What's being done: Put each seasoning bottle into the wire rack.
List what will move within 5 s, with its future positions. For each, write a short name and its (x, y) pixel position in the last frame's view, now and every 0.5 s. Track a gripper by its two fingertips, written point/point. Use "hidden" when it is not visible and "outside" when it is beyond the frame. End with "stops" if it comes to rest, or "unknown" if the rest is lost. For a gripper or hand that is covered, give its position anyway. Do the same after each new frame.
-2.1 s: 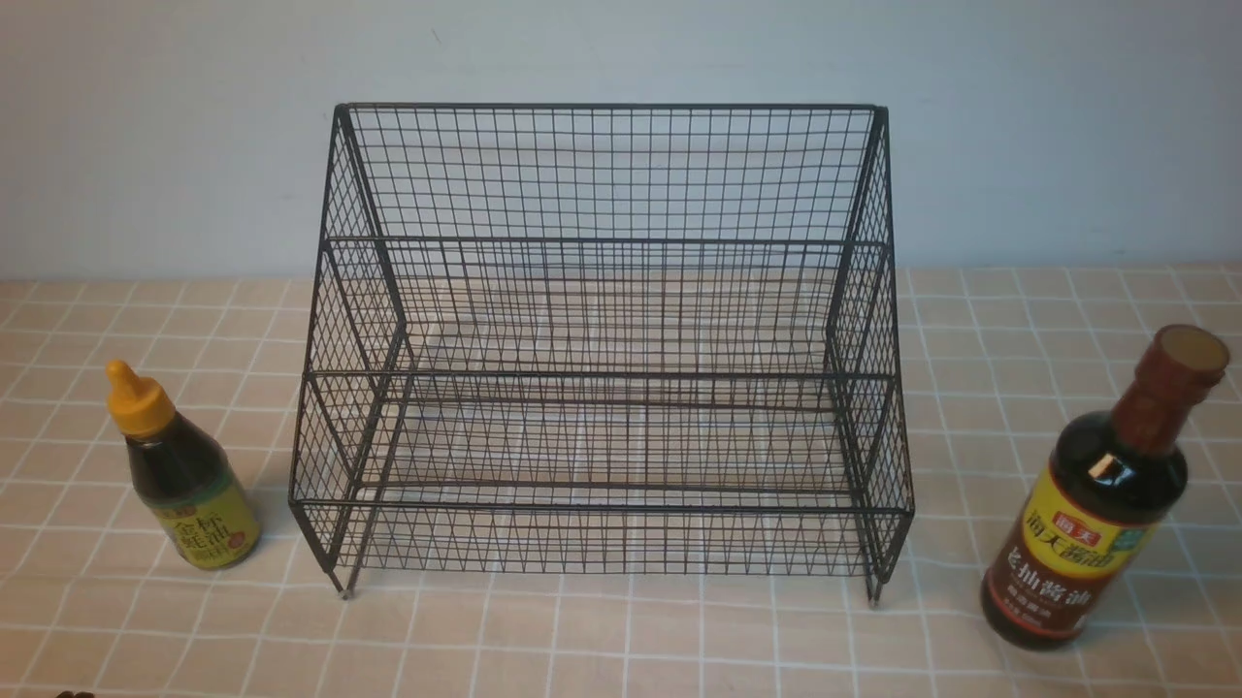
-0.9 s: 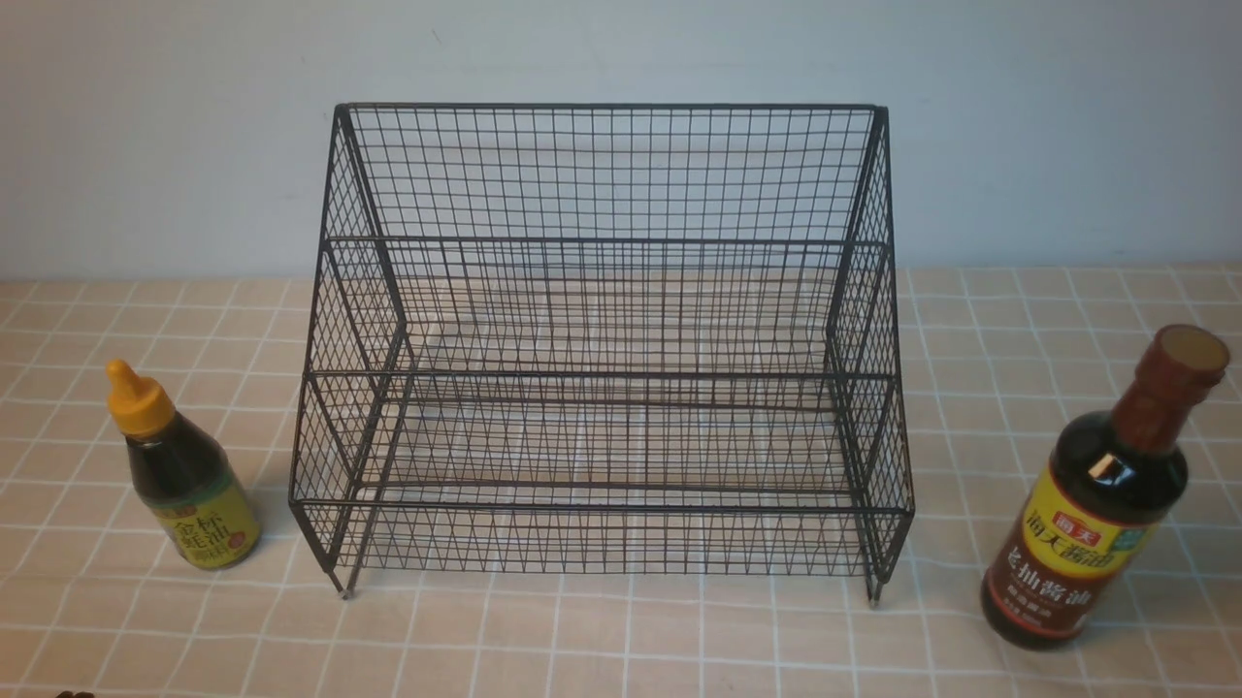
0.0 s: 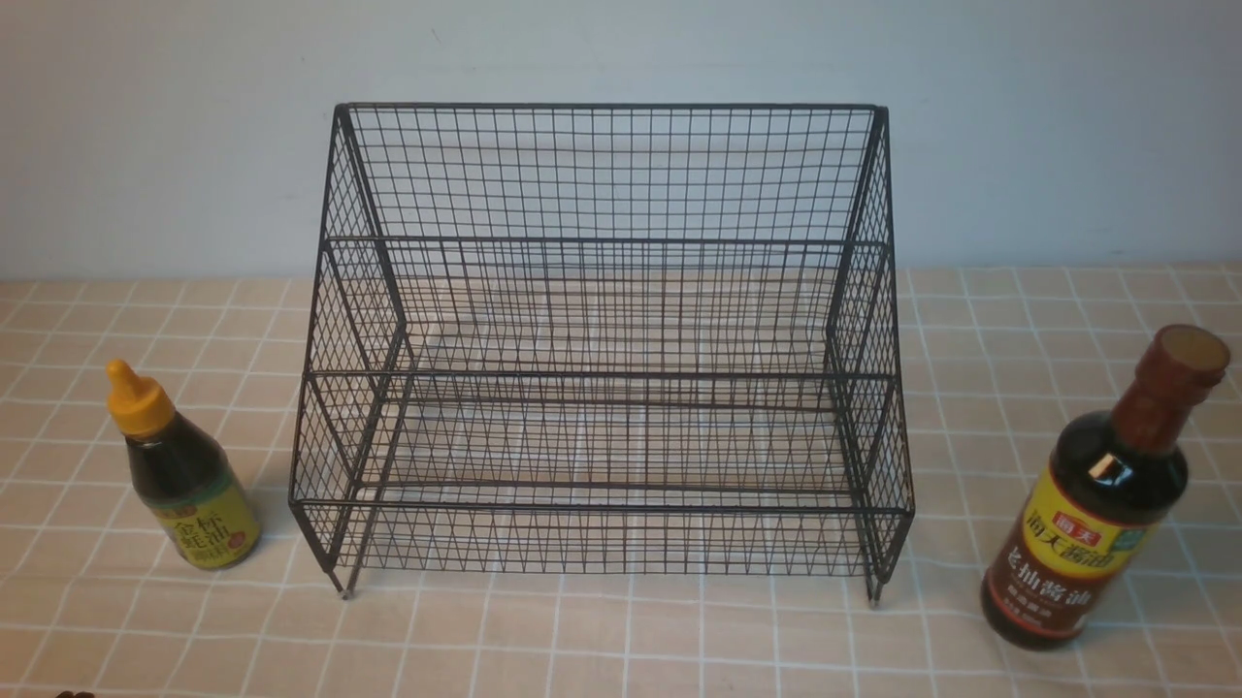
tall soy sauce bottle with brown cap: (1098, 494) (1098, 494) (1098, 494) (1131, 491) (1101, 224) (943, 175) (732, 264) (722, 320) stops
robot's right gripper: outside (1144, 299)/outside (1071, 395)/(1175, 374) (1123, 363)/(1176, 346) outside outside (677, 154)/(716, 135) (663, 236)/(712, 210) (693, 168)/(763, 134) outside outside

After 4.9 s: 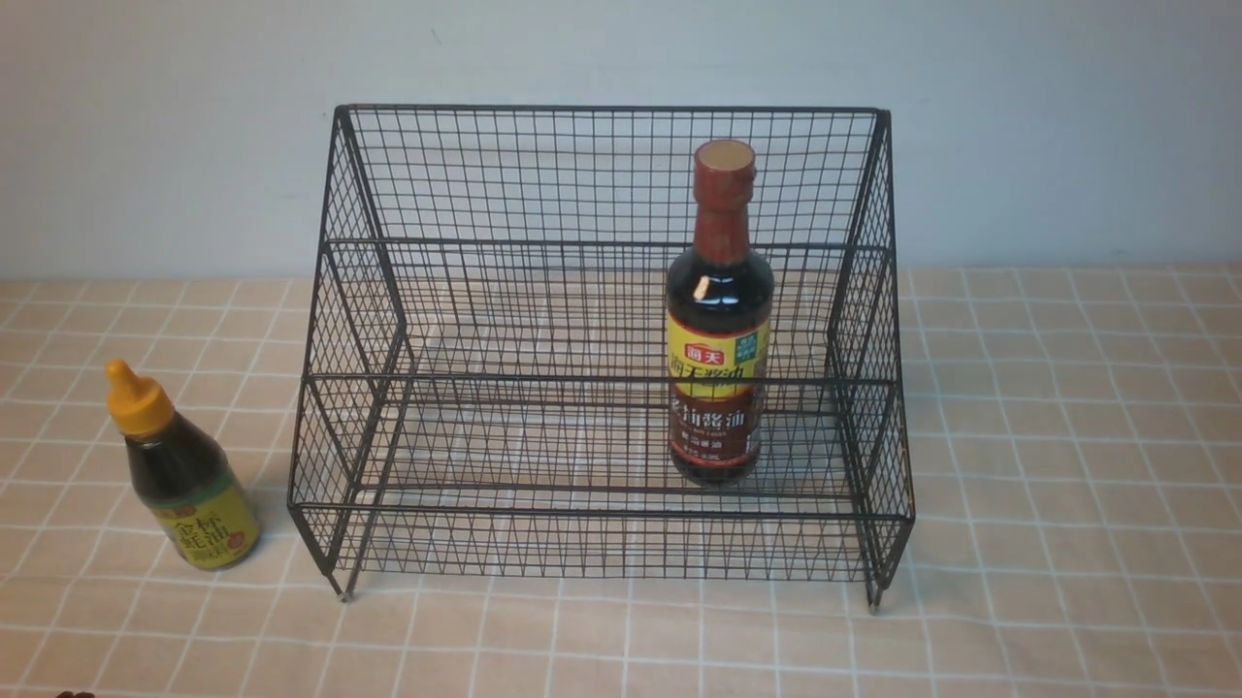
robot's left gripper: outside outside outside outside outside outside outside outside outside outside/(63, 366) (42, 358)/(103, 350)

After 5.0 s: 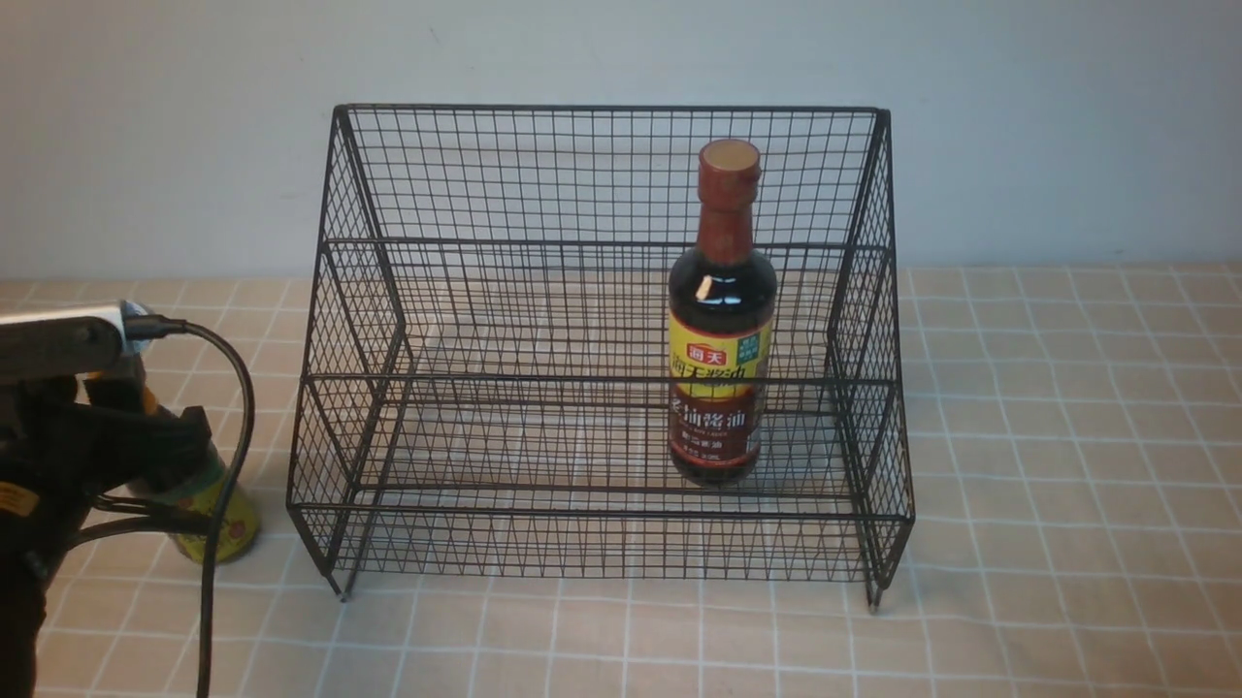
small sauce bottle with yellow nozzle: (180, 465) (125, 371) (222, 339) (389, 371) (416, 430) (432, 448) stops
robot's left gripper: (42, 358)/(103, 350) outside/(18, 253) outside/(4, 132) (302, 180)/(329, 186) (355, 287)/(401, 299) (259, 240)/(359, 265) (71, 529)/(73, 530) outside outside outside outside

